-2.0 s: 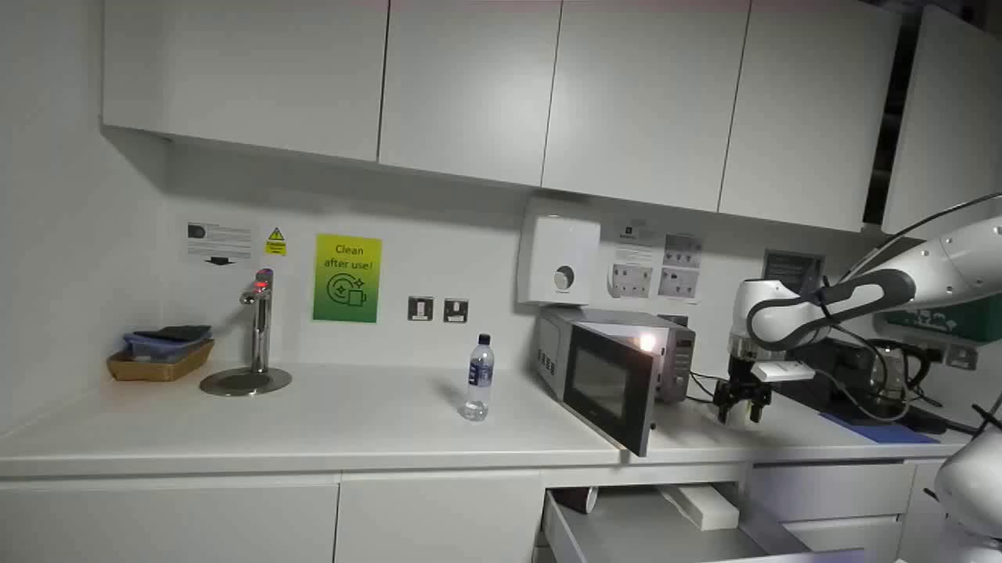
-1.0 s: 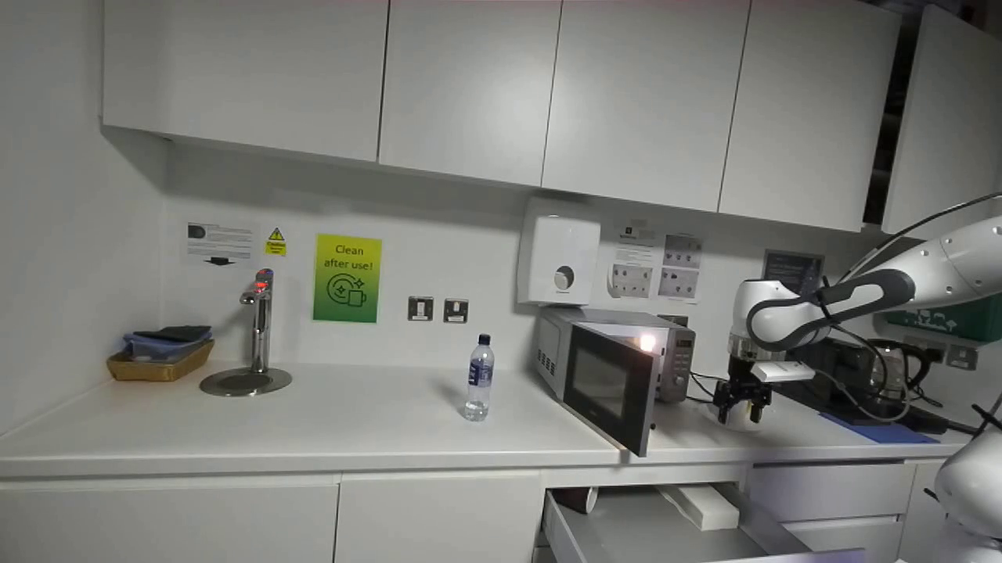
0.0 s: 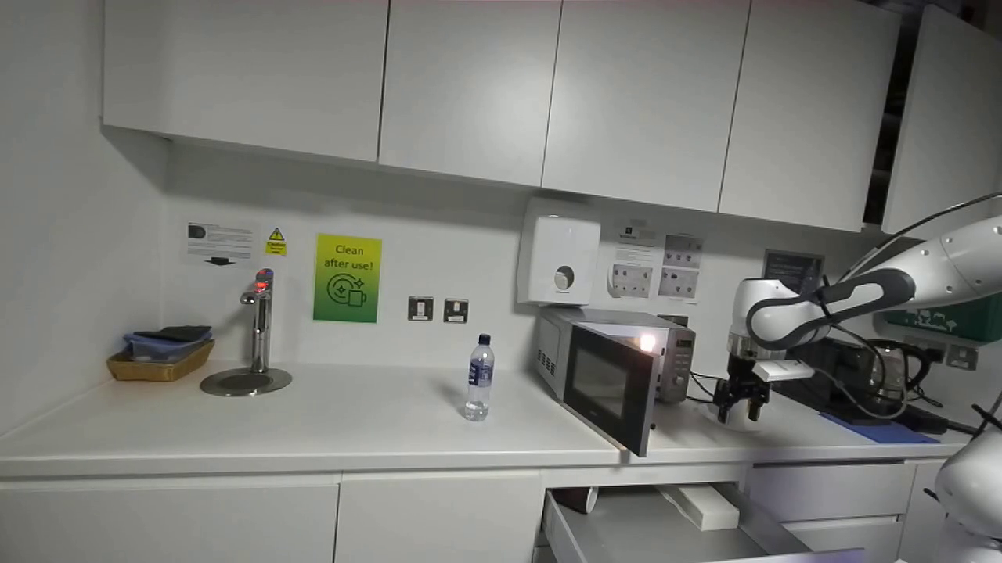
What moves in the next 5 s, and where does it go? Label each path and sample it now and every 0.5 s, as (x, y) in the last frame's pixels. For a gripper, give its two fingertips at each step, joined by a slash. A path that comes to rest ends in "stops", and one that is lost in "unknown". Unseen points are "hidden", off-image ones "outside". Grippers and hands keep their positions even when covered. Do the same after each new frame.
gripper: (750, 419)/(723, 423) (755, 390)/(735, 394) (769, 374)/(755, 379) (768, 372)/(754, 376) (767, 372)/(754, 376) (763, 373)/(754, 377) (752, 376)/(743, 376) (749, 376)/(745, 378) (751, 361)/(753, 366) stops

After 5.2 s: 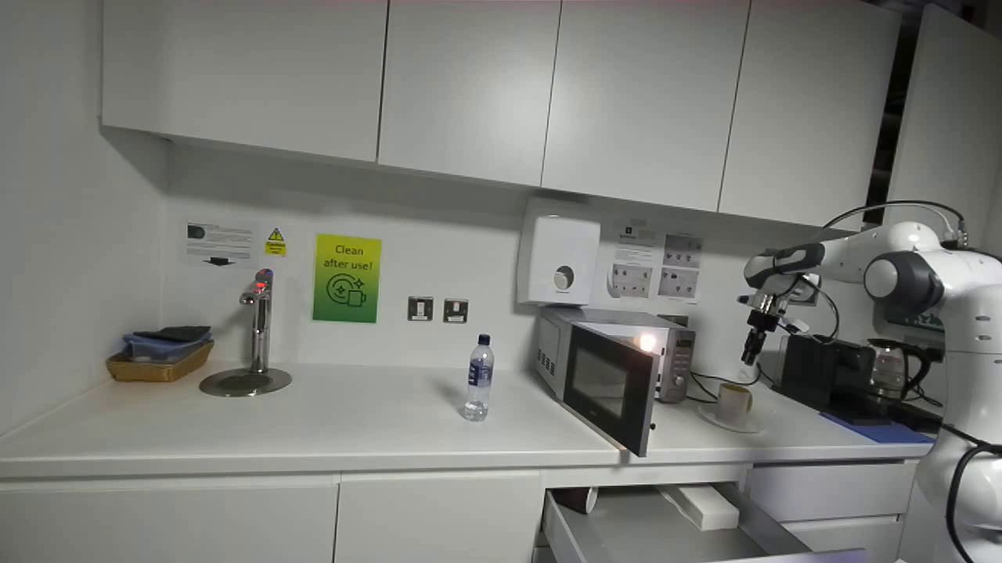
gripper: (746, 362)/(749, 366) (747, 360)/(756, 367) (757, 366)/(768, 374) (756, 365)/(767, 374) (756, 365)/(767, 374) (756, 365)/(767, 374) (754, 366)/(765, 374) (755, 367)/(766, 375) (759, 366)/(771, 374) (761, 369)/(774, 376) (758, 377)/(771, 385)

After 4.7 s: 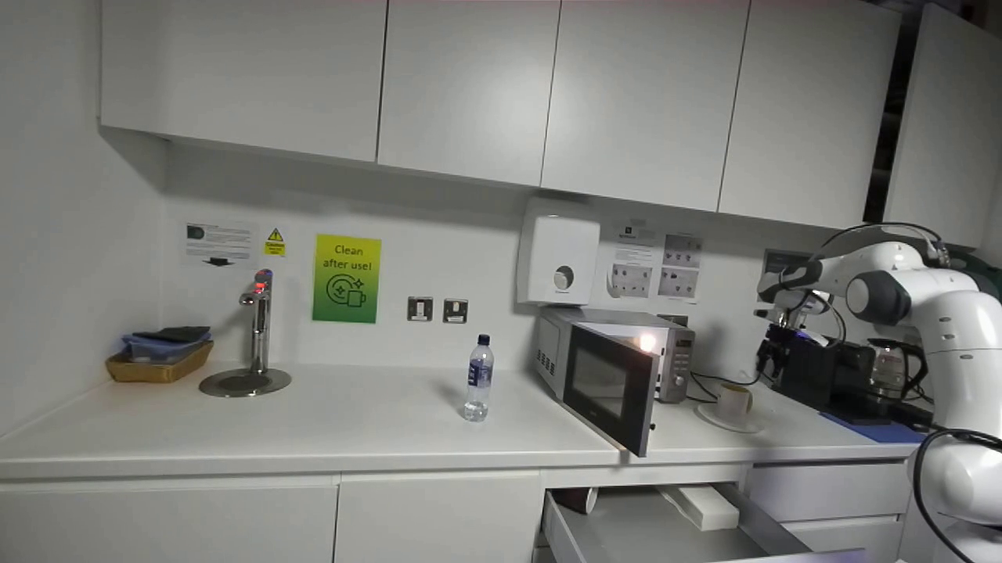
gripper: (761, 372)/(773, 380) (757, 379)/(770, 387) (756, 384)/(772, 390) (748, 381)/(766, 388) (747, 382)/(765, 389) (747, 382)/(765, 389) (746, 385)/(764, 392) (737, 386)/(754, 393) stops

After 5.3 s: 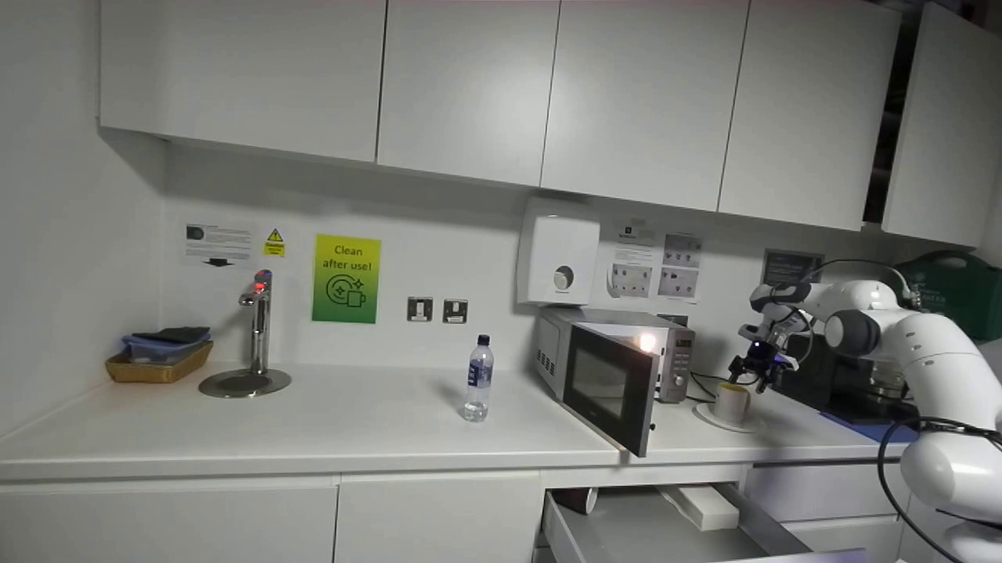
white mug with yellow interior: (731, 402) (731, 402) (731, 402) (731, 402) (733, 402) (731, 397) (730, 386) (731, 377) stops
gripper: (733, 386)/(758, 394) (731, 389)/(757, 398) (734, 393)/(754, 400) (740, 397)/(746, 399) (742, 396)/(747, 398) (742, 392)/(747, 393) (740, 380)/(744, 382) (742, 371)/(746, 373) stops

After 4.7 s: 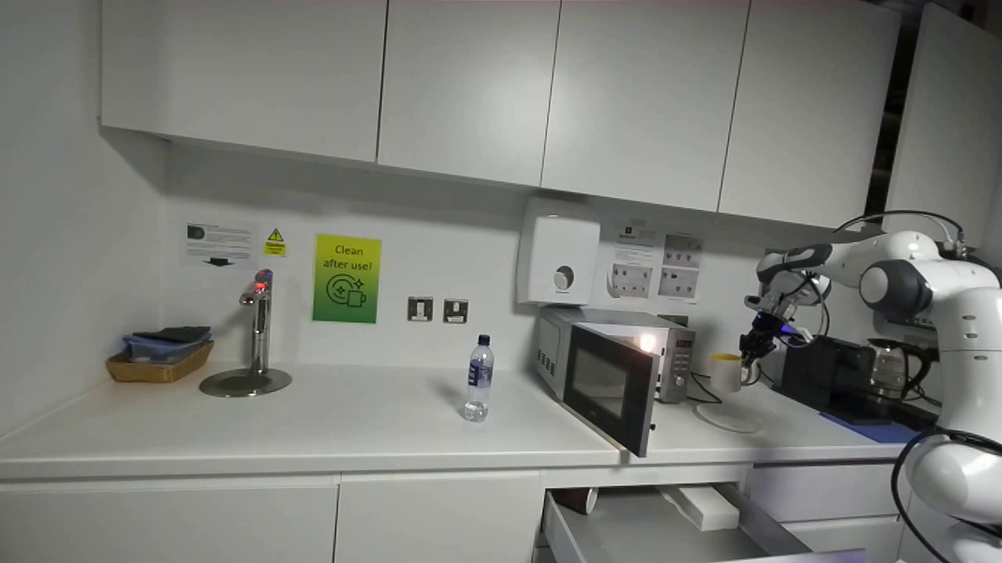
white mug with yellow interior: (726, 372) (729, 374) (725, 374) (716, 377) (705, 377) (696, 377) (693, 378) (691, 379) (688, 384) (680, 389) (669, 386)
gripper: (741, 367)/(745, 368) (746, 369)/(749, 370) (743, 370)/(746, 371) (737, 375)/(738, 376) (724, 376)/(725, 377) (716, 376)/(716, 378) (711, 378)/(711, 379) (711, 378)/(711, 379) (710, 385)/(710, 386) (700, 389)/(698, 390) (686, 385)/(683, 386)

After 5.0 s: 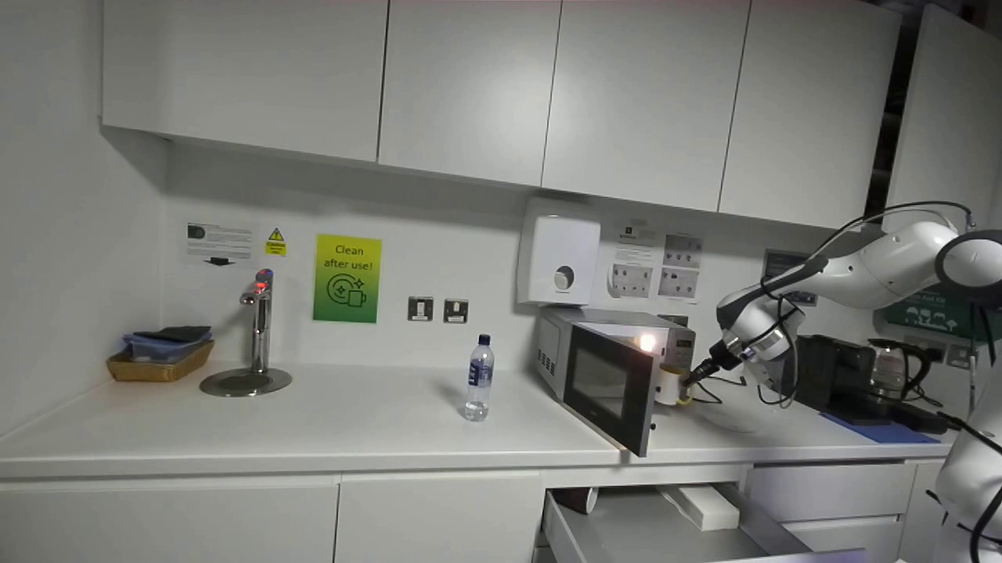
white mug with yellow interior: (669, 386) (657, 385) (653, 382) (647, 377) hidden hidden hidden hidden hidden hidden hidden
gripper: (686, 385)/(683, 386) (676, 386)/(674, 387) (671, 382)/(669, 383) (664, 370)/(661, 371) (656, 371)/(653, 372) (649, 371)/(646, 372) (646, 369)/(643, 370) (646, 369)/(643, 370) (646, 376)/(643, 376) (642, 373)/(639, 374) (635, 367)/(632, 368)

